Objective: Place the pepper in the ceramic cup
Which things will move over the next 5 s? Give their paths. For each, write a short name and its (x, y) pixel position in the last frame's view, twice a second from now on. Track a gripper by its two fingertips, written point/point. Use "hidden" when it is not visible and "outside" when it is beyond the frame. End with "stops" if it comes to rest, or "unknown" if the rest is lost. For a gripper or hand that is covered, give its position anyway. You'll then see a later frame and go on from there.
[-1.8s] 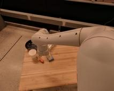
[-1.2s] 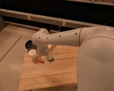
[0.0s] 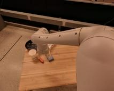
robot's right gripper: (39, 57)/(50, 56) (37, 52)/(48, 50) (37, 52)/(48, 50) (40, 53)/(50, 51) (38, 59)/(47, 56) (37, 61)/(46, 57) (35, 62)/(43, 58) (35, 61)/(43, 57) (36, 63)/(43, 59) (39, 61)/(40, 60) (39, 60)/(39, 60)

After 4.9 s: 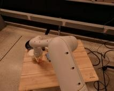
red pepper: (40, 60) hidden hidden hidden (31, 49) (30, 50) (29, 50) (29, 50) (30, 50) (31, 51) (31, 52)
robot's right gripper: (39, 60)/(39, 60) (40, 56)/(41, 56) (39, 54)/(40, 54) (38, 52)/(39, 52) (34, 50)/(34, 50) (29, 50)/(30, 49) (28, 50)/(29, 49) (29, 50)/(29, 49) (30, 50)/(30, 50) (30, 51)/(31, 51) (30, 53)/(32, 51)

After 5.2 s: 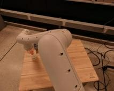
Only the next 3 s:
red pepper: (31, 52) (31, 51) (30, 50) (30, 49) (27, 47) (30, 50) (31, 51)
white ceramic cup: (33, 54) (33, 54) (32, 54) (32, 52) (29, 49) (32, 52) (33, 54)
robot's right gripper: (29, 53)/(33, 50) (27, 54)/(35, 49) (26, 54)/(33, 49) (24, 53)/(34, 47) (22, 51)/(32, 44) (25, 54)/(33, 49) (29, 53)/(33, 50)

